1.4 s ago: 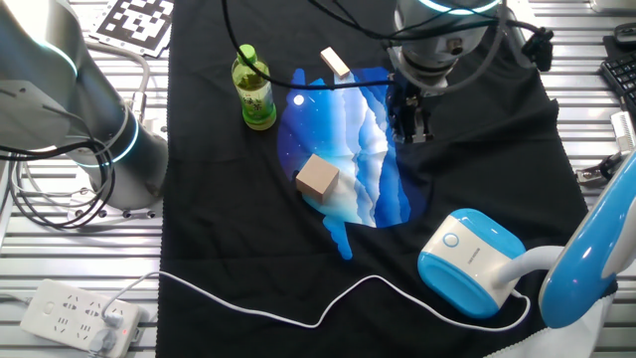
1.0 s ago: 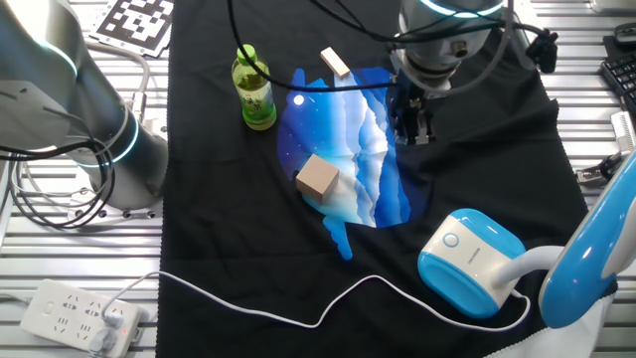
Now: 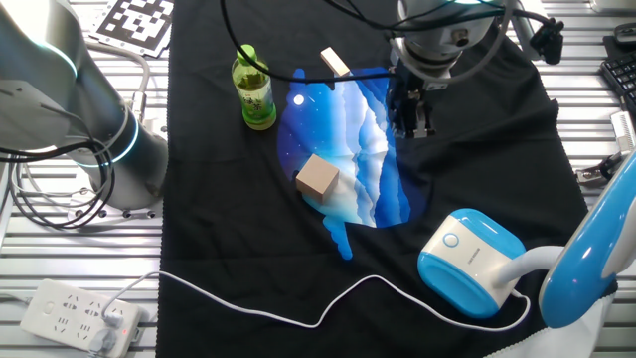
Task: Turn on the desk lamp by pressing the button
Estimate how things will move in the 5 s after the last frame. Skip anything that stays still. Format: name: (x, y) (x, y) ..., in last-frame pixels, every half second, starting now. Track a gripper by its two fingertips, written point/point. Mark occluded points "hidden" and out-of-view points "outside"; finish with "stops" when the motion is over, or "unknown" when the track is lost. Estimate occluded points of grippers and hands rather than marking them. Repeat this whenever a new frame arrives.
gripper: (398, 132)/(398, 132) (397, 132)/(397, 132) (395, 133)/(395, 133) (395, 133)/(395, 133) (394, 134)/(394, 134) (393, 134)/(393, 134) (388, 143)/(388, 143) (391, 145)/(391, 145) (392, 147)/(392, 147) (400, 161)/(400, 161) (415, 170)/(415, 170)

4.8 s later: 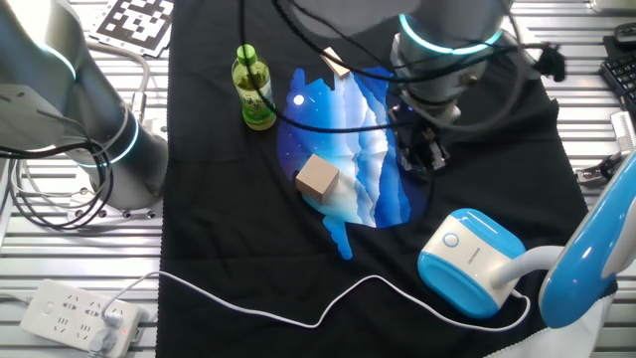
gripper: (409, 165)/(409, 165) (423, 177)/(423, 177) (428, 185)/(428, 185) (431, 191)/(431, 191) (431, 195)/(431, 195) (432, 198)/(432, 198) (437, 206)/(437, 206) (441, 209)/(441, 209) (443, 214)/(443, 214) (442, 216)/(442, 216) (442, 220)/(442, 220)

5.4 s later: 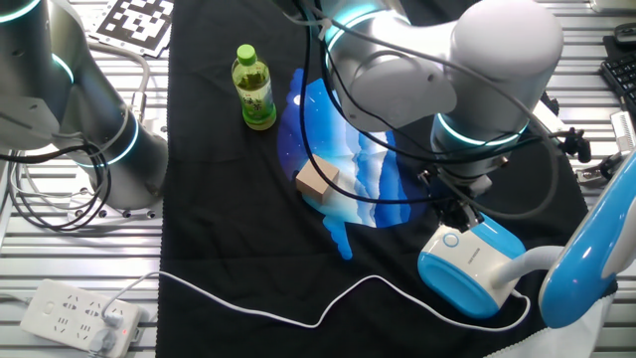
gripper: (442, 221)/(442, 221) (443, 224)/(443, 224) (445, 227)/(445, 227) (445, 229)/(445, 229) (447, 231)/(447, 231) (449, 233)/(449, 233) (449, 235)/(449, 235) (452, 236)/(452, 236) stops

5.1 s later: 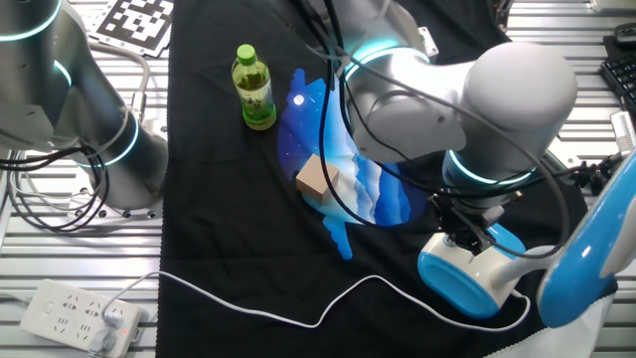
gripper: (453, 239)/(453, 239) (452, 241)/(452, 241) (452, 240)/(452, 240) (450, 242)/(450, 242) (456, 242)/(456, 242) (461, 236)/(461, 236) (456, 235)/(456, 235) (449, 229)/(449, 229) (438, 221)/(438, 221) (429, 210)/(429, 210) (414, 192)/(414, 192)

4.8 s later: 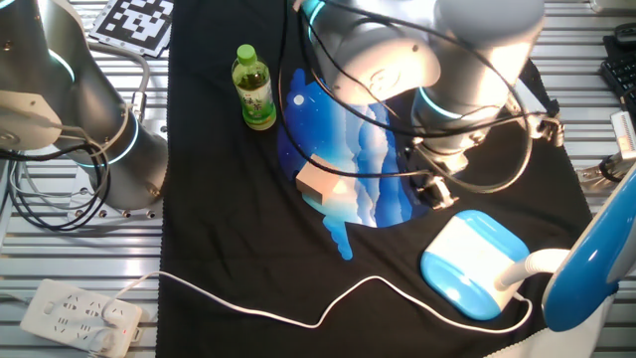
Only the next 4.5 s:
gripper: (417, 199)/(417, 199) (399, 171)/(399, 171) (384, 153)/(384, 153) stops

